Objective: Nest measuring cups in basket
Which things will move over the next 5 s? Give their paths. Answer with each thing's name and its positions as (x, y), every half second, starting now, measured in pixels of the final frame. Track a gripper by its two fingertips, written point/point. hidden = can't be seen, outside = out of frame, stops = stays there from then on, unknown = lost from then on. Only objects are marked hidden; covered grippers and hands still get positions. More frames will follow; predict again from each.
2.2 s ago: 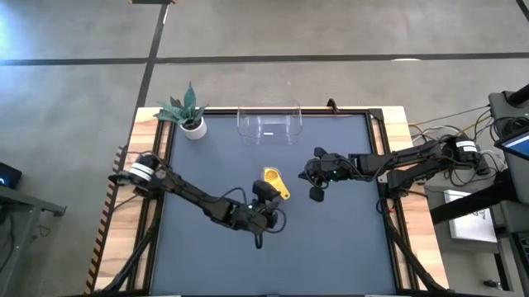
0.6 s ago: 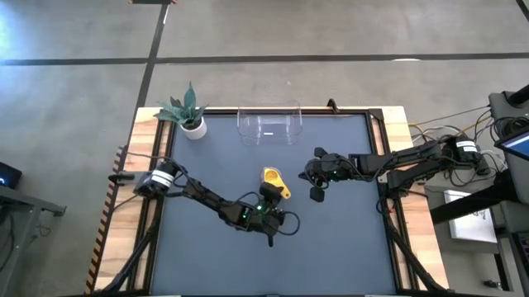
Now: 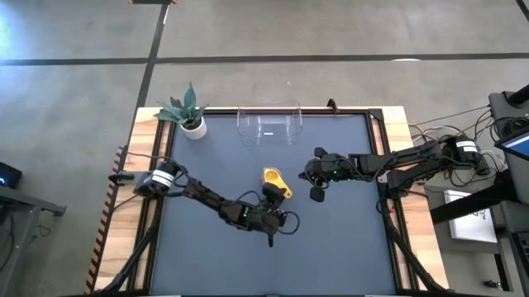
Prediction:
nested measuring cups with yellow top cup: (274, 181) (273, 181) (270, 180) (268, 180) (267, 181) (267, 181) (267, 181) (267, 166) (268, 142) (267, 127) (266, 126)
robot's left gripper: (285, 189)/(284, 195) (287, 186)/(286, 190) (285, 183)/(285, 183) (287, 184)/(287, 189) (260, 170)/(264, 180) (241, 157)/(247, 166) (241, 157)/(247, 165) (241, 157)/(247, 165) (237, 151)/(243, 159) (232, 152)/(239, 160) (231, 151)/(237, 159)
robot's right gripper: (298, 176)/(298, 176) (298, 176)/(298, 176) (299, 176)/(299, 176) (299, 177)/(299, 177) (292, 183)/(292, 175) (281, 186)/(281, 170) (278, 188)/(278, 173) (278, 183)/(278, 178) (275, 171)/(275, 165) (278, 119)/(279, 114) (275, 122)/(276, 117)

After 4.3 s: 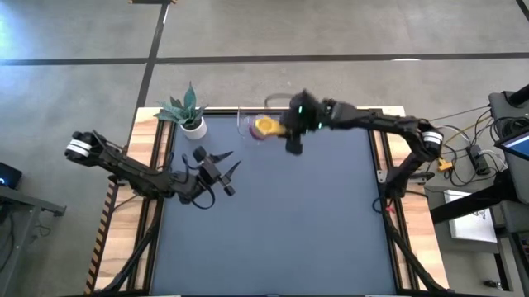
robot's left gripper: (234, 153)/(240, 161) (232, 151)/(238, 159) (230, 151)/(236, 159) (230, 151)/(236, 159) (231, 151)/(236, 160) (229, 156)/(231, 162) (218, 144)/(218, 144) (218, 152)/(218, 152) stops
robot's right gripper: (279, 137)/(279, 130) (278, 120)/(278, 115) (273, 125)/(274, 121) (273, 127)/(274, 120) (279, 117)/(281, 108) (296, 129)/(297, 120) (327, 143)/(327, 138) (333, 154)/(333, 153) stops

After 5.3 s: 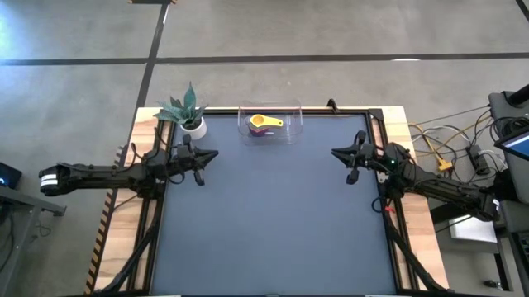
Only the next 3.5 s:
robot's left gripper: (218, 152)/(218, 152) (218, 152)/(218, 152) (219, 153)/(219, 153) (221, 154)/(221, 154) (222, 156)/(222, 156) (223, 158)/(223, 158) stops

